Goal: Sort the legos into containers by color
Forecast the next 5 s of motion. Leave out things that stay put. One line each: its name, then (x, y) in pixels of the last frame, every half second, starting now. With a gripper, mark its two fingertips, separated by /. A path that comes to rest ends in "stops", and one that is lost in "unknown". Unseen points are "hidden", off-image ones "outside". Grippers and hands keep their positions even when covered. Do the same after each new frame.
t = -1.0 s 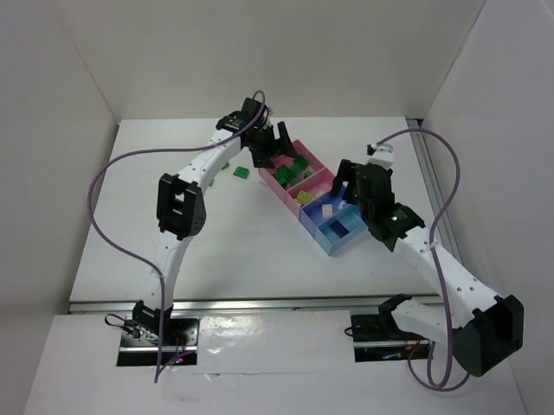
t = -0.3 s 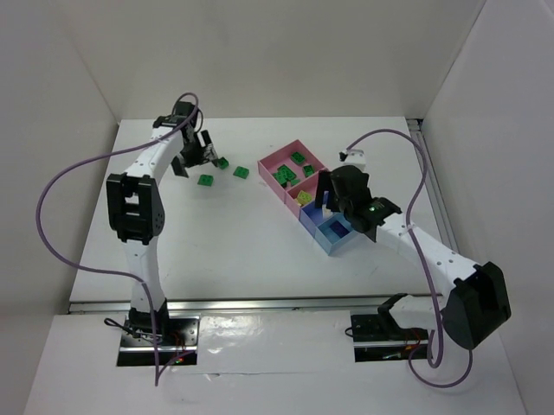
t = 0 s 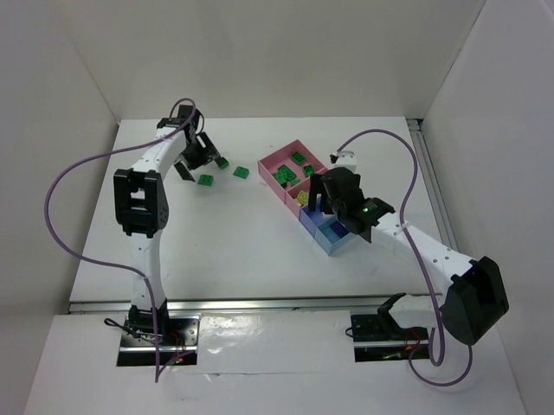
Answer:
green lego brick: (205, 180) (205, 180) (201, 178) (182, 172) (172, 166) (181, 160) (215, 151) (272, 153) (282, 169) stops
green lego brick: (241, 172) (241, 172) hidden hidden (241, 172) hidden hidden (305, 170) stops
robot's left gripper: (194, 180)/(216, 167) (198, 187)/(213, 175) (200, 182)/(204, 179) (180, 178)/(184, 174) (168, 171)/(173, 167) (176, 164)/(180, 160) (208, 153)/(213, 150) (268, 154)/(274, 151) (266, 162)/(287, 152) (218, 160)/(241, 150) (215, 168)/(233, 162)
robot's right gripper: (312, 198)/(338, 198) (307, 198)/(333, 197) (237, 177)/(261, 169) (230, 185)/(251, 175) (234, 179)/(254, 170) (239, 179)/(247, 175) (283, 151)/(293, 149) (295, 153)/(318, 151) (334, 132)/(360, 137) (332, 142)/(358, 147) (329, 142)/(354, 145)

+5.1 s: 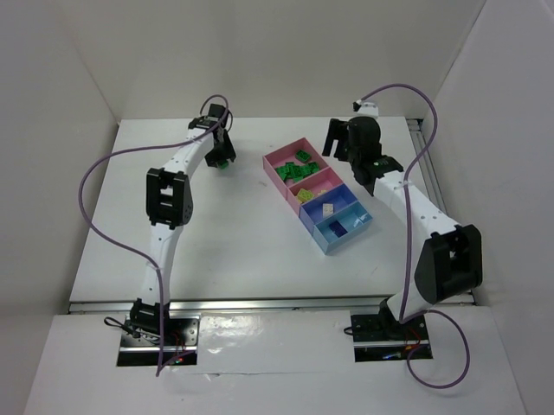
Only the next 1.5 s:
small green lego brick: (222, 163) (224, 163) (270, 152) (282, 162)
robot's left gripper: (216, 166)/(229, 161) (221, 164)/(226, 162) (265, 151)/(271, 150) (261, 151)/(285, 145)
robot's right gripper: (328, 142)/(353, 146) (325, 144)/(350, 147) (328, 142)/(353, 146) (343, 146)/(372, 154)

